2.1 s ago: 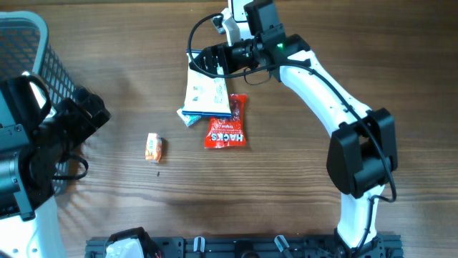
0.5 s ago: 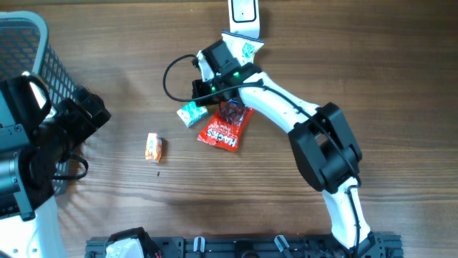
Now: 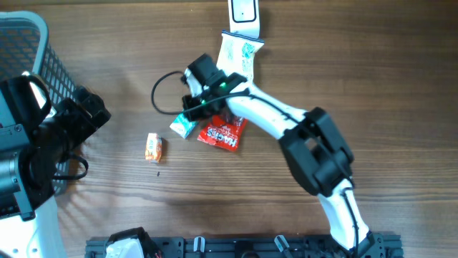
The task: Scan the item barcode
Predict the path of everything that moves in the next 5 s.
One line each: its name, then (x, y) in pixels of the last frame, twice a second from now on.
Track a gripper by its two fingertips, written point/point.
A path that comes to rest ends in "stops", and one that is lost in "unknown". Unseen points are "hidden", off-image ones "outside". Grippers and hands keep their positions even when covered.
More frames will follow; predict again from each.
white and yellow pouch with blue edges: (235, 66) (235, 66) (235, 67) (235, 70) (236, 70) (251, 85) (251, 85) (258, 84) (282, 84) (304, 83) (308, 83)
red Hacks candy bag: (226, 125) (226, 125) (219, 130) (210, 138) stops
robot's right gripper: (185, 115)/(185, 115) (236, 99)/(236, 99) (218, 141)/(218, 141) (219, 56)/(220, 56) (245, 88)/(245, 88) (288, 131)/(288, 130) (259, 51)/(260, 51) (263, 72)/(263, 72) (290, 53)/(290, 54) (318, 63)/(318, 63) (277, 96)/(277, 96)

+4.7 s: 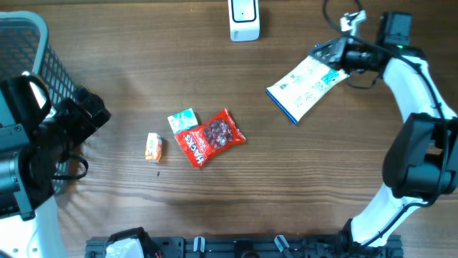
white and yellow pouch with blue edges: (306, 84) (309, 83) (310, 82) (310, 83) (309, 84) (309, 86) (310, 88) (310, 90) (310, 90) (301, 87) (305, 93)
robot's right gripper: (306, 54)/(306, 54) (284, 96)/(284, 96) (328, 55)/(328, 55) (338, 52)/(339, 52) (320, 70)/(320, 71) (311, 50)/(311, 50) (299, 73)/(299, 73) (293, 110)/(293, 110) (315, 96)/(337, 111) (300, 96)/(311, 104) (331, 106)/(331, 106)

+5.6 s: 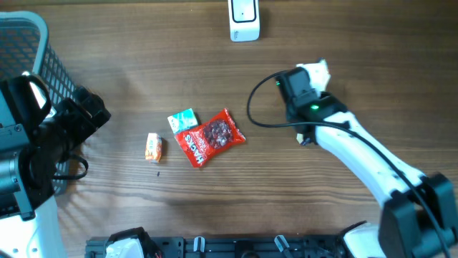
white and yellow pouch with blue edges: (311, 100) (303, 113) (303, 113) (301, 116) (296, 122) (313, 120) (313, 120) (313, 120) (313, 120) (321, 120) (300, 113)
robot's left gripper: (63, 131)/(99, 101) (63, 131)/(99, 101) (63, 131)/(99, 101) (63, 131)/(99, 101) (63, 131)/(99, 101) (63, 131)/(99, 101) (63, 131)/(99, 100) (195, 101)/(219, 89) (288, 122)/(310, 120) (306, 121)/(306, 121) (274, 108)/(274, 108)
robot's right gripper: (310, 100)/(310, 100) (264, 86)/(299, 86) (298, 81)/(323, 86) (294, 94)/(317, 96) (301, 107)/(302, 108) (314, 96)/(337, 111) (326, 93)/(354, 109) (330, 88)/(358, 103) (339, 87)/(367, 103) (337, 92)/(364, 108) (324, 90)/(351, 104)

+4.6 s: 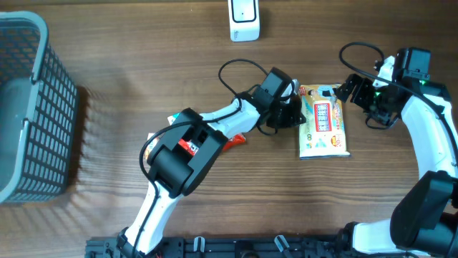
white and yellow pouch with blue edges: (323, 120) (294, 111) (294, 111) (301, 116) (273, 105) (261, 73) (249, 41) (238, 9) (240, 9) (349, 49) (438, 82)
robot's left gripper: (305, 120)/(305, 120) (265, 112)/(265, 112) (266, 105)/(293, 96) (287, 112)/(287, 112) (258, 103)/(258, 103) (248, 105)/(248, 105) (192, 87)/(216, 64) (178, 85)/(203, 62) stops
robot's right gripper: (337, 92)/(364, 109) (310, 94)/(337, 105) (301, 102)/(327, 111) (305, 96)/(329, 106) (280, 95)/(288, 104) (261, 111)/(267, 114) (267, 86)/(268, 87) outside outside (373, 22)/(374, 24) outside

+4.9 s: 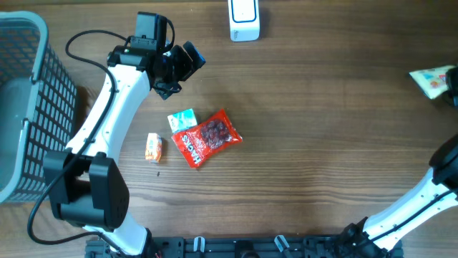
white and yellow pouch with blue edges: (437, 81) (441, 85) (444, 89) stops
red Hacks candy bag: (207, 138) (207, 138) (207, 138) (207, 138) (212, 130) (225, 133) (243, 142) (250, 146) (253, 147) (243, 134) (224, 113)
robot's left gripper: (178, 85)/(203, 62) (178, 85)/(203, 62) (177, 88)/(202, 65) (180, 149)/(208, 132) (203, 144)/(204, 144) (184, 116)/(186, 116) (243, 141)/(243, 141) (195, 117)/(231, 107) (235, 154)/(253, 144) (211, 124)/(212, 123) (201, 103)/(202, 103)
robot's right gripper: (454, 78)/(454, 81) outside (266, 87)/(290, 95) (258, 90)/(287, 99) (261, 90)/(291, 98) (279, 86)/(310, 95) (327, 88)/(354, 106) (281, 109)/(305, 118) (270, 123)/(294, 132) (272, 123)/(297, 131) (294, 115)/(319, 129)

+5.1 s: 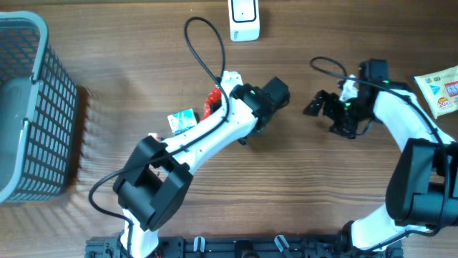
red Hacks candy bag: (220, 109) (248, 125) (260, 131) (260, 131) (264, 125) (273, 108) (279, 85) (275, 88) (269, 97) (263, 107) (267, 110)
robot's left gripper: (216, 110)/(217, 110) (257, 141)/(258, 141) (216, 129)/(250, 123) (148, 115)/(171, 89) (138, 115)/(160, 87) stops
robot's right gripper: (306, 111)/(330, 128) (339, 107)/(357, 129) (316, 108)/(333, 125) (249, 141)/(280, 126) (246, 152)/(267, 131) (265, 123)/(266, 123) (270, 85)/(271, 85) (270, 82)/(270, 82) (275, 46)/(275, 46) (265, 105)/(265, 105) (313, 77)/(331, 87)

